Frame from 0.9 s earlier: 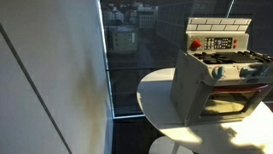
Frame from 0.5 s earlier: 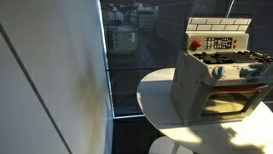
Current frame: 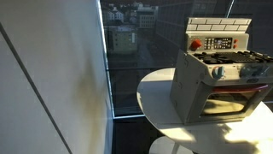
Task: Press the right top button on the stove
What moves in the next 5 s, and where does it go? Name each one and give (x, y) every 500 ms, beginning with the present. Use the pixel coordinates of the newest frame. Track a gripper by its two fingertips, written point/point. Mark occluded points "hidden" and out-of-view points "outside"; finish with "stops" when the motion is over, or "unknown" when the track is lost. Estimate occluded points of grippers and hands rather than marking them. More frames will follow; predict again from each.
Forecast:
black robot gripper: outside outside outside (260, 40)/(271, 41) (260, 40)/(271, 41) (258, 41)/(271, 41) (253, 39)/(270, 40) (249, 39)/(265, 40) (245, 39)/(262, 40) (242, 40)/(258, 41) (241, 40)/(257, 41)

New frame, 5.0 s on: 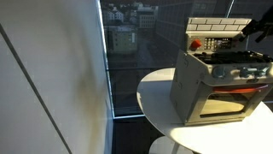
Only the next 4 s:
black robot gripper: (241, 40)/(257, 41) (239, 40)/(255, 41) (238, 40)/(255, 41) (238, 40)/(254, 42) (237, 41)/(253, 42) (239, 41)/(256, 43) (247, 41)/(263, 43) (259, 39)/(271, 41) outside

